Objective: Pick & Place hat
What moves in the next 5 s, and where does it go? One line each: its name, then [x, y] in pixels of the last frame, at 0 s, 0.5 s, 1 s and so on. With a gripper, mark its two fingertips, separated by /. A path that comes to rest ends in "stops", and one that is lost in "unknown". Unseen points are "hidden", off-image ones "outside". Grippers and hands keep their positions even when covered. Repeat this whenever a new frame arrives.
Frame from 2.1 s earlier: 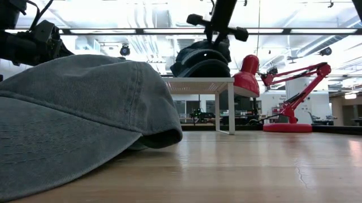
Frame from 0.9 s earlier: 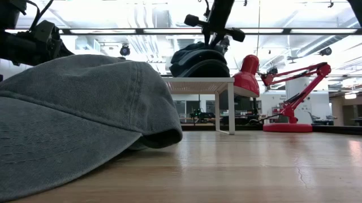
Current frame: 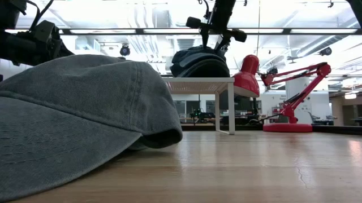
robot's left gripper: [88, 72]/[89, 67] [88, 72]/[89, 67] [91, 47]/[90, 41] [88, 50]/[87, 45] [37, 67]/[43, 62] [13, 83]/[27, 83] outside/[12, 94] outside/[3, 102] outside outside outside/[11, 101]
robot's right gripper: [203, 54]/[211, 56] [199, 36]/[208, 39] [219, 26]/[226, 28] [234, 5]/[239, 6] [254, 2]/[257, 4] [259, 4]/[262, 6] stops

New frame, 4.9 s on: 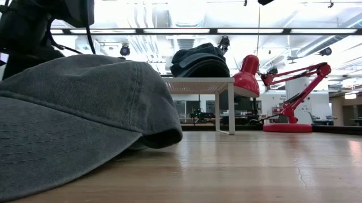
gray baseball cap: hidden hidden hidden hidden hidden hidden hidden [58, 63] [94, 51] [130, 40] [144, 52]
robot's left gripper: outside/[5, 101] outside/[24, 104] outside/[22, 141] outside/[6, 151] [3, 151]/[4, 151] [21, 143]/[21, 143] [31, 95]/[31, 95] [82, 44]/[82, 44] [110, 18]/[110, 18] [129, 30]/[129, 30] [145, 53]/[145, 53]
robot's right gripper: [259, 4]/[261, 5] [259, 4]/[261, 5] [259, 4]/[261, 5] [266, 26]/[268, 26] [268, 21]/[268, 23] [269, 17]/[269, 20] [270, 20]/[269, 23] [271, 24]/[270, 27] stops

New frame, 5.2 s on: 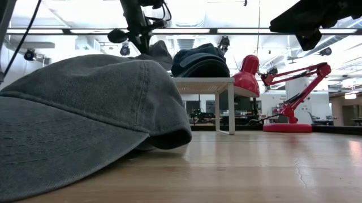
gray baseball cap: [148, 59] [148, 63] [145, 67] [147, 67] [147, 67] [147, 69] [148, 69] stops
robot's left gripper: [148, 57]/[148, 57] [145, 62]/[145, 62] [144, 66]/[144, 66] [148, 67]/[148, 67] [151, 66]/[151, 66] [150, 68]/[151, 68] [153, 69]/[154, 69] [153, 69]/[155, 69] stops

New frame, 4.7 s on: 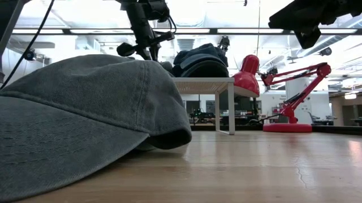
robot's left gripper: [156, 68]/[157, 67] [156, 68]/[157, 67] [157, 68]/[158, 67] [157, 68]/[158, 67] [156, 68]/[158, 67] [151, 67]/[163, 62] [123, 52]/[147, 48] [109, 41]/[139, 35] [96, 42]/[132, 32] [101, 48]/[137, 32] [73, 40]/[121, 19]

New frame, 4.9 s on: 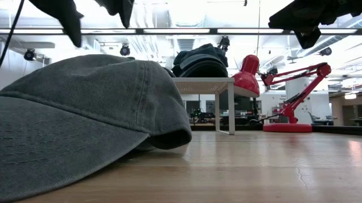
gray baseball cap: [84, 121] [84, 121] [84, 123] [80, 122] [77, 121] [75, 122] [74, 122] [74, 123] [72, 121] [78, 72] [115, 21]
robot's left gripper: [82, 44]/[126, 25] [84, 39]/[132, 3] [63, 92]/[120, 52] [59, 95]/[109, 63] [62, 97]/[109, 64] [55, 108]/[102, 80] [61, 109]/[105, 82] [59, 112]/[105, 85] [63, 108]/[81, 100] [94, 40]/[94, 40] outside

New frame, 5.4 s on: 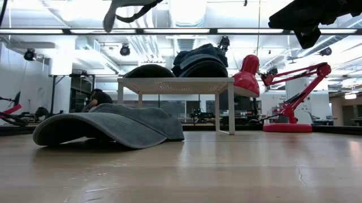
gray baseball cap: [135, 2] [143, 9] [152, 29] [152, 37] [151, 42] [149, 48] [148, 52] [148, 52] [148, 52] [148, 55] [148, 58]
robot's left gripper: outside outside [148, 13]/[148, 13] [152, 25]/[152, 25] [145, 18]/[145, 18] [148, 34]/[148, 34] [150, 40]/[150, 40] [151, 38]/[152, 38] [148, 39]/[148, 39] [149, 43]/[152, 42] [152, 32]/[159, 29]

